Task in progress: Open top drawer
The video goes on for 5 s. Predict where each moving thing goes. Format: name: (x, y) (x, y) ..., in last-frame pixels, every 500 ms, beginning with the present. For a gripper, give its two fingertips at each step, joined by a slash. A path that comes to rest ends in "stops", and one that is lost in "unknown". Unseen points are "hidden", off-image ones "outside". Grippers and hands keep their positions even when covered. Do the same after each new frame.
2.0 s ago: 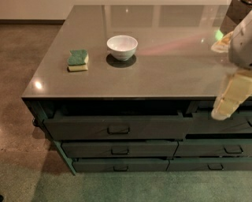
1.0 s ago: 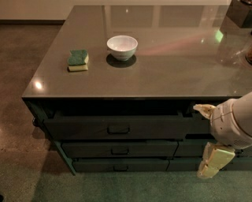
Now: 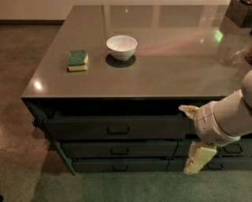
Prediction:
robot gripper with yellow fingers: (179, 108)/(188, 172) (168, 108)/(177, 171) (158, 113)/(170, 174) (158, 117)/(167, 177) (159, 118)/(163, 176) (159, 117)/(161, 175) (154, 115)/(154, 167) (150, 113)/(151, 164) (148, 114)/(149, 163) (147, 116)/(149, 164) (146, 114)/(148, 161)

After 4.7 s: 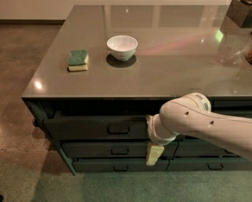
dark gray drawer with black handle: (119, 110) (119, 110) (119, 110) (119, 110) (119, 110) (119, 109) (119, 109) (119, 111) (119, 111) (119, 114) (119, 115)
robot gripper with yellow fingers: (147, 116)/(149, 164) (145, 112)/(147, 160) (144, 111)/(147, 159) (145, 110)/(147, 157) (146, 109)/(147, 156) (145, 111)/(146, 157) (144, 111)/(144, 158) (146, 114)/(147, 161) (147, 114)/(148, 162) (148, 118)/(148, 167) (148, 119)/(148, 170)

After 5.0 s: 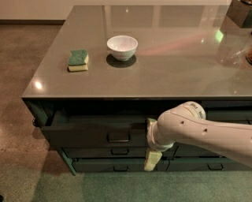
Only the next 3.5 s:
dark gray drawer with black handle: (119, 115) (119, 122) (119, 126) (118, 128) (118, 132) (118, 139) (118, 150) (118, 150)
robot gripper with yellow fingers: (148, 119)/(148, 170) (150, 127)/(148, 178) (151, 131)/(148, 184) (151, 133)/(149, 188) (151, 139)/(149, 196) (153, 147)/(150, 200) (157, 160)/(153, 200) (158, 165)/(154, 200)

